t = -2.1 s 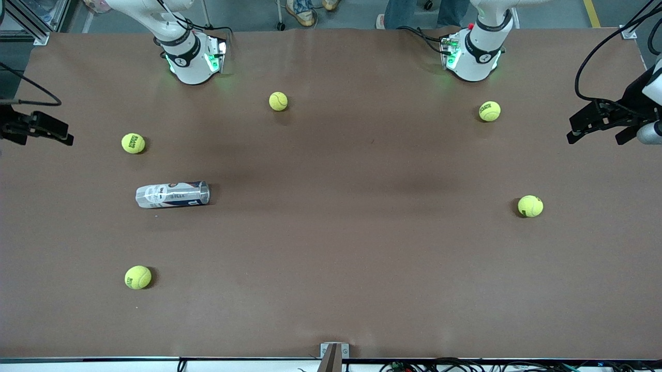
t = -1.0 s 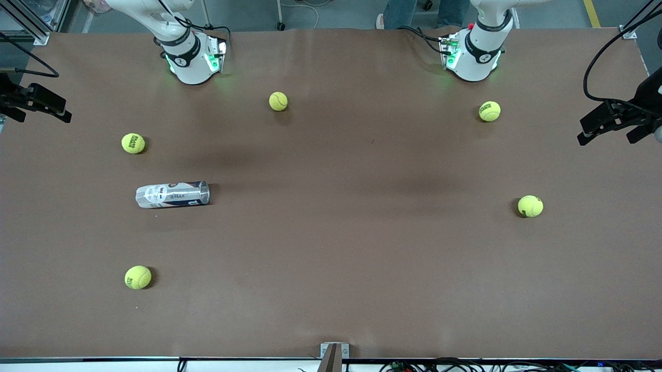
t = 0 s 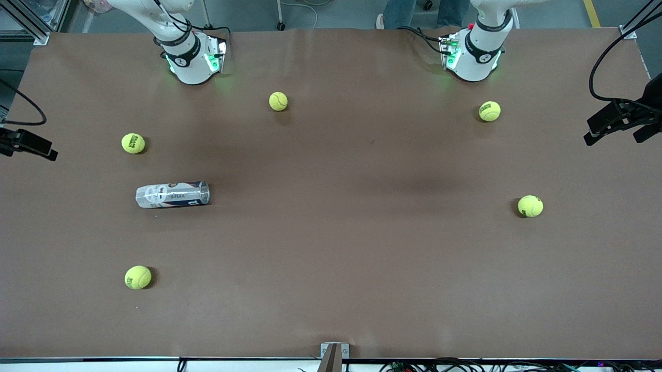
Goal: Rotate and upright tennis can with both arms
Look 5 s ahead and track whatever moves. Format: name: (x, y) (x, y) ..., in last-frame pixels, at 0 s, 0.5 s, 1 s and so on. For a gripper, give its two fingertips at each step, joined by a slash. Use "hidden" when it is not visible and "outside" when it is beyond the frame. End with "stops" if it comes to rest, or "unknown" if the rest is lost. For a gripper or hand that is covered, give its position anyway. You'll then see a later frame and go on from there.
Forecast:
white and blue tennis ball can: (173, 194) (173, 194) (173, 194) (173, 194) (173, 194) (173, 194) (173, 194) (173, 194) (175, 193) (178, 191) (192, 188)
robot's right gripper: (13, 152)/(53, 157) (25, 142)/(45, 170) (82, 152)/(88, 186) (122, 164)/(123, 196) (150, 164)/(150, 193) (155, 173)/(154, 200) (160, 177)/(159, 204) (164, 179)/(162, 205) (169, 179)/(167, 203) (171, 184)/(169, 201) (182, 180)/(181, 198)

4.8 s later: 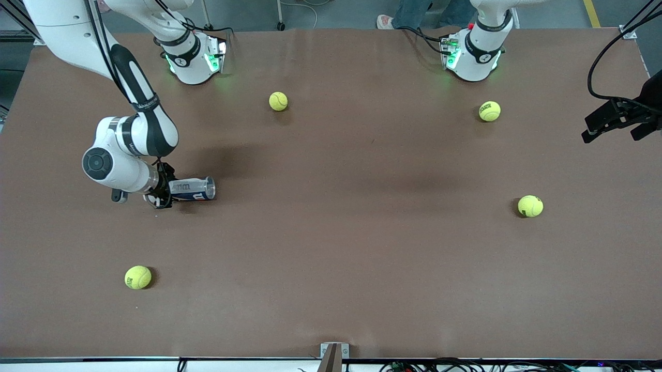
white and blue tennis ball can: (179, 190) (207, 186) (265, 177) (325, 177) (350, 179) (360, 182) (362, 185) stops
robot's left gripper: (586, 139)/(632, 137) (586, 139)/(632, 137) (586, 139)/(631, 137) (586, 139)/(631, 137) (586, 139)/(631, 137) (586, 139)/(631, 137) (586, 139)/(631, 137) (586, 139)/(632, 137) (586, 139)/(632, 137) (582, 138)/(627, 135) (517, 149)/(550, 149)
robot's right gripper: (175, 181)/(174, 199) (200, 176)/(198, 195) (261, 167)/(260, 187) (326, 169)/(326, 188) (349, 171)/(351, 189) (357, 174)/(359, 192) (357, 172)/(360, 196) (358, 166)/(361, 192) (326, 176)/(338, 203) (241, 200)/(264, 222) (133, 208)/(165, 219)

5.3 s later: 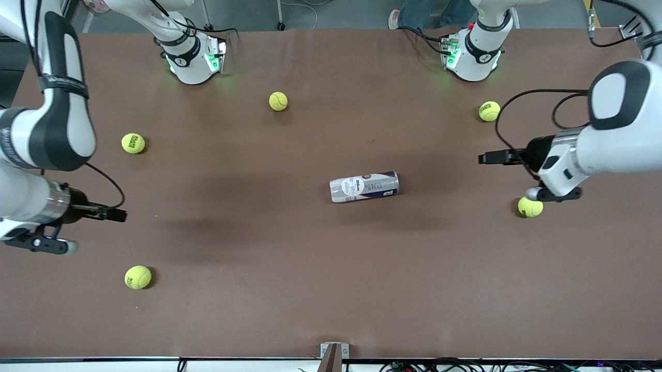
white and blue tennis ball can: (364, 187) (364, 187) (364, 187) (364, 187) (365, 190) (374, 195) (386, 195) (377, 173) (345, 159) (336, 155) (336, 153)
robot's left gripper: (480, 160)/(507, 159) (428, 175)/(445, 172) (408, 181)/(417, 179) (382, 186)/(389, 185) (382, 193)/(383, 193) (385, 206)/(386, 206) (396, 202)/(397, 201) (378, 177)/(379, 176) (335, 159)/(336, 159) (325, 158)/(326, 157) (316, 161)/(331, 156)
robot's right gripper: (88, 211)/(122, 217) (46, 209)/(84, 212) (35, 208)/(74, 210) (32, 188)/(73, 191) (21, 164)/(63, 165) (15, 131)/(58, 132) (16, 121)/(59, 121) stops

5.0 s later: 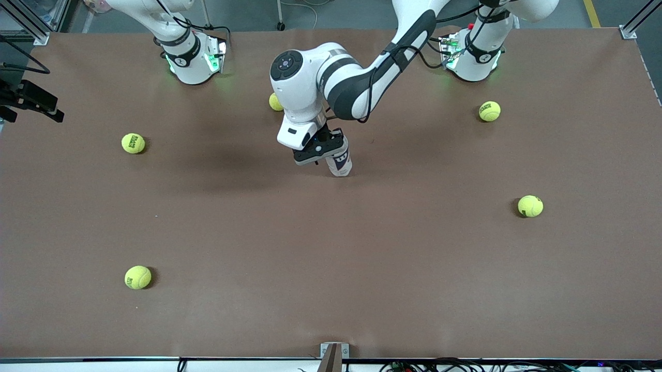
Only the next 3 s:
robot's left gripper: (317, 161)/(331, 156) (308, 159)/(338, 149) (374, 182)/(409, 167) (473, 197)/(512, 182) (556, 181)/(601, 177) (573, 171)/(619, 171) (571, 171)/(616, 171)
robot's right gripper: (17, 118)/(61, 118) (14, 118)/(58, 118) (11, 122)/(55, 123) (31, 142)/(73, 143) (118, 132)/(158, 134) (201, 123)/(239, 127) (275, 122)/(309, 127)

